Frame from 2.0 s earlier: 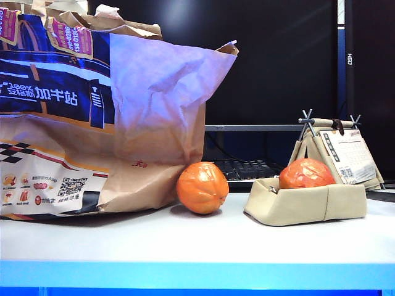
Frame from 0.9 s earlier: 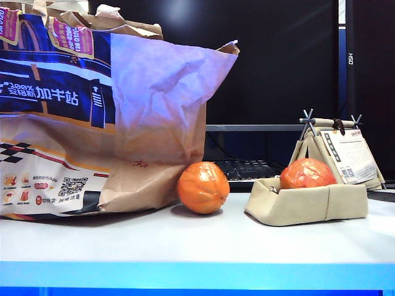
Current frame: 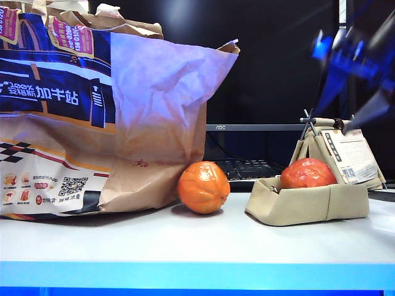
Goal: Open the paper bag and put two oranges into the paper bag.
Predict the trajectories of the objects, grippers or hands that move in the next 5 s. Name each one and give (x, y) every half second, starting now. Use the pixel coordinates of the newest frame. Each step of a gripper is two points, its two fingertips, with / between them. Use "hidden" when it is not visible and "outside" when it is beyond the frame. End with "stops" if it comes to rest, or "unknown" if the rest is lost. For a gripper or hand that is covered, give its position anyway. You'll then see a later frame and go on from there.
reddish orange fruit: (307, 182) (305, 182) (293, 183) (281, 183) (292, 184) (284, 165) (263, 58) hidden hidden hidden hidden
bright orange fruit: (202, 188) (202, 188) (202, 188) (202, 188) (202, 188) (202, 188) (202, 188) (202, 188) (203, 188) (208, 188) (211, 187)
beige fabric tray: (305, 202) (304, 202) (297, 202) (289, 200) (295, 202) (291, 200) stops
robot's left gripper: outside outside outside outside outside outside outside outside outside (12, 1)/(13, 0) outside
robot's right gripper: (310, 118)/(342, 134) (301, 158)/(332, 174) (280, 162)/(315, 179) (266, 175)/(298, 192) (256, 188)/(300, 217) (254, 180)/(288, 203) (241, 70)/(269, 93) outside outside outside outside

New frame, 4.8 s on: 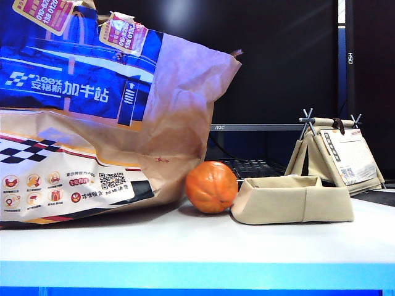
reddish orange fruit: hidden (109, 1) hidden hidden hidden (75, 2) hidden hidden hidden hidden hidden
robot's right gripper: outside outside/(108, 12) outside outside outside outside/(67, 19) outside/(75, 23) outside outside (213, 112)/(256, 119) (188, 124)/(231, 141)

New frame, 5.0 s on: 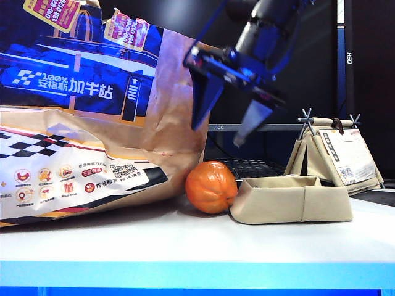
bright orange fruit: (212, 187) (209, 188) (206, 189) (199, 190) (215, 179) (221, 90) hidden hidden hidden (165, 11) (164, 11)
robot's right gripper: (189, 126)/(232, 143) (184, 160)/(227, 173) (179, 172)/(220, 184) (172, 195)/(208, 207) (184, 185)/(222, 198) (193, 74)/(229, 96) outside outside outside (143, 10)/(174, 36) outside/(164, 29)

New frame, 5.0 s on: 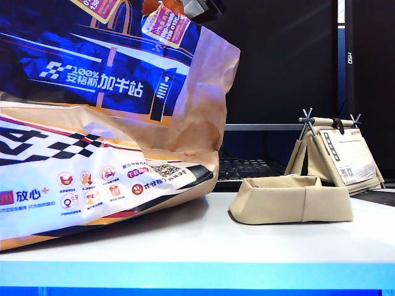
printed brown paper bag: (105, 116) (108, 115) (106, 114) (112, 117) (120, 121) stops
robot's right gripper: outside/(164, 29) outside/(163, 22) outside outside outside outside outside (392, 59)/(393, 59) (386, 86)/(386, 86) outside outside

